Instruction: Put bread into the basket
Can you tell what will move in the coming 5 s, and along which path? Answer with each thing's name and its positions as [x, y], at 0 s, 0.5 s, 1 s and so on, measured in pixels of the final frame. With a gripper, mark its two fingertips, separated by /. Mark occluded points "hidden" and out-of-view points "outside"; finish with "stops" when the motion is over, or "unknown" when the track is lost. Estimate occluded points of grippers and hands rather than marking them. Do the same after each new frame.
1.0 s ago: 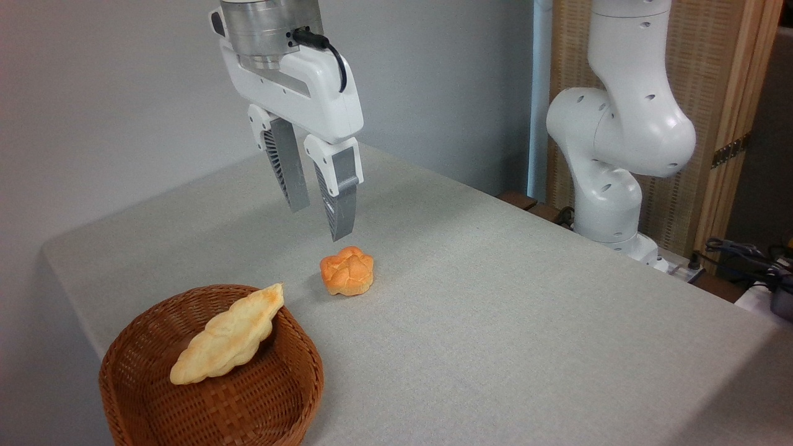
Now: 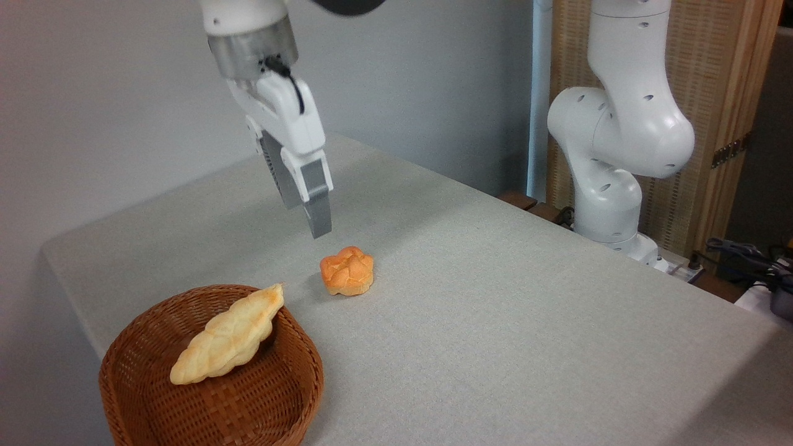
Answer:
round orange bread roll: [347, 271] [347, 271] [346, 274] [344, 273] [316, 248] [266, 270] [213, 349] [204, 390] [204, 396] stops
white gripper with gray fingers: [294, 207]/[322, 235] [331, 247]/[342, 273] [343, 260]/[354, 284] [344, 265]/[349, 276] [317, 240]/[323, 251] [268, 261]/[273, 273] [217, 339]/[219, 354] [208, 345]/[210, 379] [212, 282]/[240, 310] [282, 214]/[324, 237] [297, 210]/[340, 234]

